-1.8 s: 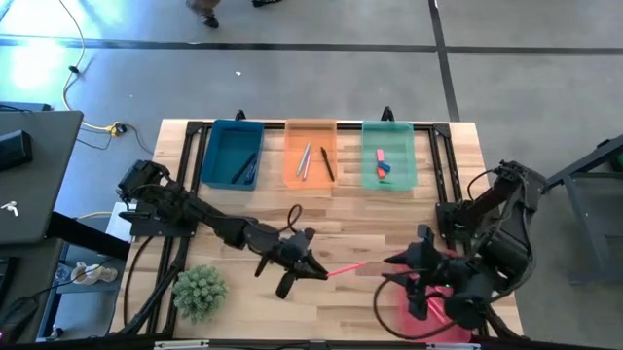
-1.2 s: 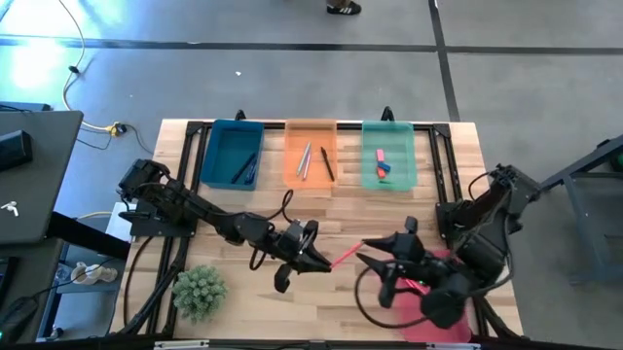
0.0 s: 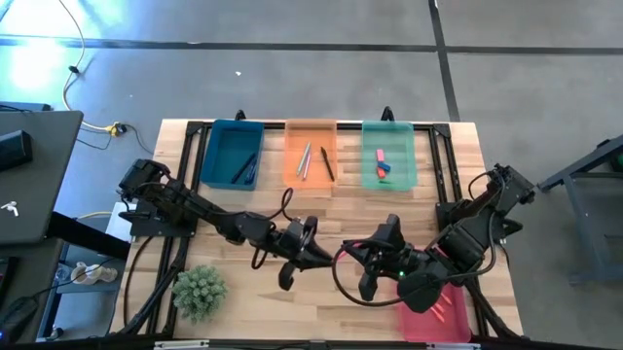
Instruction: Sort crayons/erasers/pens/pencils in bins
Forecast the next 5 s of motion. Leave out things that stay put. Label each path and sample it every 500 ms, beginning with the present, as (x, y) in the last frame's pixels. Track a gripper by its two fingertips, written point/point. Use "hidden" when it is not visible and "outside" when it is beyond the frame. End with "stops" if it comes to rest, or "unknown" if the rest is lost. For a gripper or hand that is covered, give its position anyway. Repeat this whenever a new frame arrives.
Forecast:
pink pencil: (348, 251) (383, 266) (400, 277) (405, 284) (411, 291) (410, 296) (406, 301) stops
robot's left gripper: (334, 264)/(333, 266) (337, 257)/(333, 268) (333, 249)/(331, 260) (322, 229)/(321, 240) (322, 229)/(321, 240) (305, 217)/(304, 229) (262, 200)/(259, 212) (243, 214)/(241, 226) (238, 209)/(237, 219) (232, 199)/(232, 205) (235, 196)/(235, 196)
robot's right gripper: (343, 244)/(343, 243) (354, 242)/(354, 242) (390, 248)/(391, 248) (417, 266)/(417, 266) (426, 288)/(426, 287) (425, 293)/(426, 292) (421, 297)/(429, 290) (382, 269)/(389, 262) (366, 249)/(374, 242) (360, 234)/(368, 228) (369, 215)/(378, 209)

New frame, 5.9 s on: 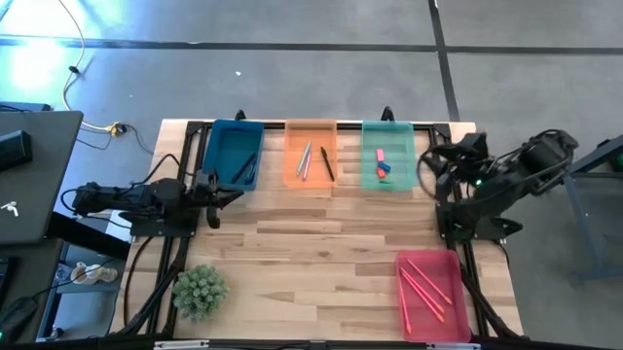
robot's right gripper: (418, 158)/(425, 150) (423, 164)/(428, 156) (403, 212)/(402, 202) (396, 219)/(395, 213) (397, 211)/(397, 211) (395, 210)/(395, 210) (395, 204)/(395, 203) stops

